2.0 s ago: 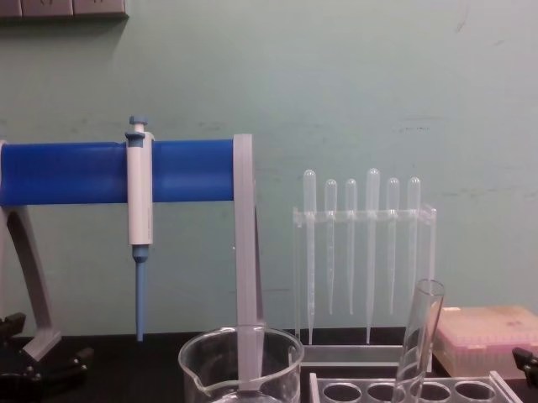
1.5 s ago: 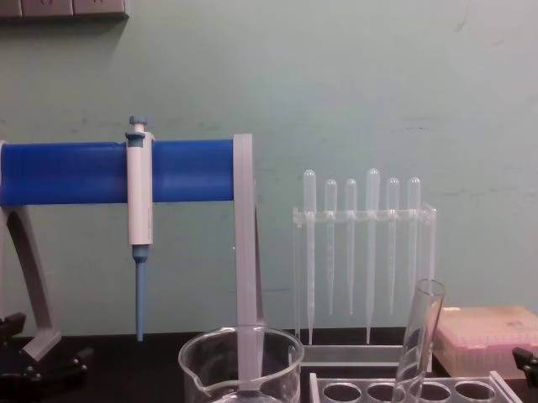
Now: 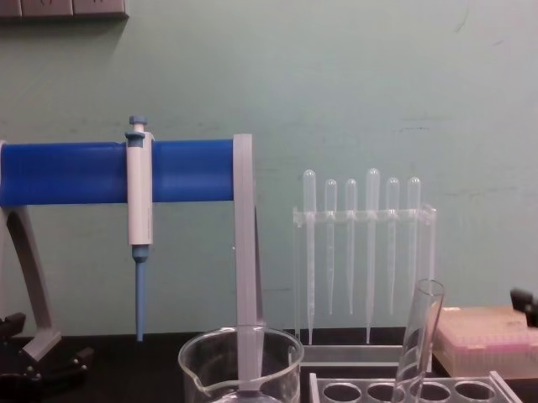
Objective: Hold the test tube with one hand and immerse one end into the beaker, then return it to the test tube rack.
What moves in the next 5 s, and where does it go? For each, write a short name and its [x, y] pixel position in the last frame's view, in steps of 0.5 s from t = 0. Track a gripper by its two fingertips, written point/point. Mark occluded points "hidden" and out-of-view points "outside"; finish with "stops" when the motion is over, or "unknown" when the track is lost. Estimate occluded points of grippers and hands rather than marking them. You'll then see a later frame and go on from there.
glass test tube: [410, 380] [410, 380] [410, 380] [410, 380] [410, 380] [410, 380] [410, 380] [410, 380] [414, 376] [416, 374] [416, 346]
robot's right gripper: [518, 303]/outside [504, 297]/outside [482, 351]/[502, 302] [453, 367]/[458, 311] [434, 372]/[437, 318] [411, 373]/[415, 319] [410, 373]/[414, 320] [409, 370]/[413, 321] [409, 357]/[412, 331] [413, 350]/[414, 337] [414, 325]/[415, 312]

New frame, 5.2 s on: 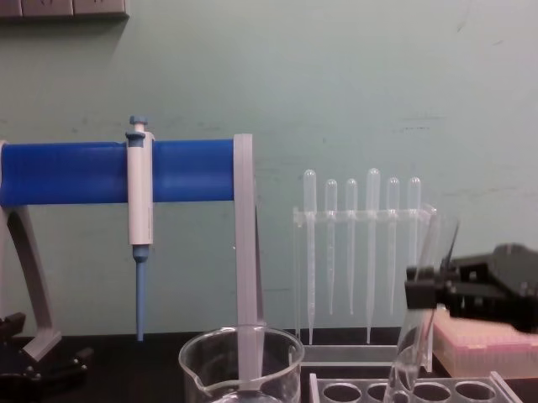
glass test tube: [415, 327] [410, 250] [360, 206] [314, 202] [277, 221] [266, 239] [260, 282] [255, 325] [252, 358] [252, 372] [252, 370]
robot's right gripper: [413, 299]/[413, 287] [418, 200]/[419, 192] [360, 152]/[362, 145] [303, 163]/[305, 157] [270, 184]/[273, 177] [258, 196]/[262, 188] [253, 238]/[256, 228] [244, 296]/[248, 284] [238, 332]/[242, 318] [240, 345]/[244, 331] [240, 342]/[244, 328]

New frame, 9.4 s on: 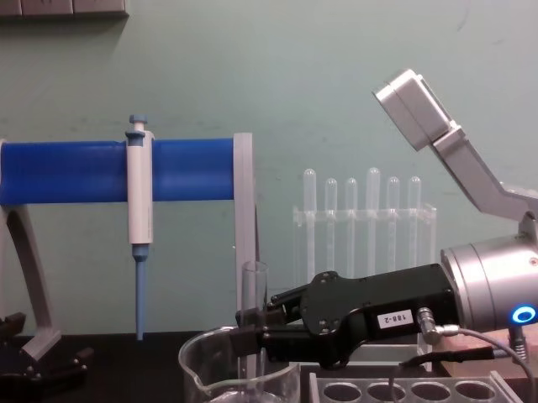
glass test tube: [252, 369] [252, 369] [252, 369] [252, 369] [252, 369] [252, 369] [252, 369] [252, 369] [252, 369] [252, 369] [252, 356]

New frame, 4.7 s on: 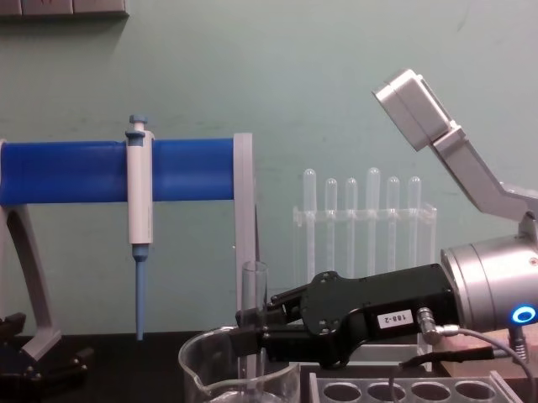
glass test tube: [252, 369] [251, 349] [250, 330] [251, 297] [261, 216] [304, 176] [343, 192] [368, 224] [392, 257] [405, 279] [411, 294]
robot's right gripper: [240, 341]/[244, 327] [240, 341]/[244, 327] [237, 337]/[241, 322] [239, 266]/[242, 253] [244, 177]/[247, 169] [293, 135]/[296, 128] [354, 155]/[356, 146] [381, 193]/[385, 182] [383, 226]/[388, 214] [393, 245]/[398, 233] [404, 258]/[409, 247]

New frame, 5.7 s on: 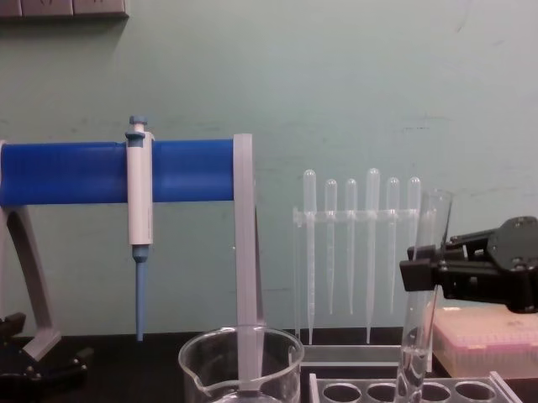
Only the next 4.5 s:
glass test tube: [419, 315] [416, 332] [413, 350] [411, 361] [410, 365] [409, 368] [412, 380] stops
robot's right gripper: [411, 278]/[416, 266] [406, 298]/[411, 286] [403, 317]/[408, 305] [401, 337]/[406, 325] [399, 343]/[405, 331] [399, 342]/[404, 330] [391, 354]/[406, 320] [390, 298]/[418, 250] [412, 219]/[454, 176] [480, 222]/outside

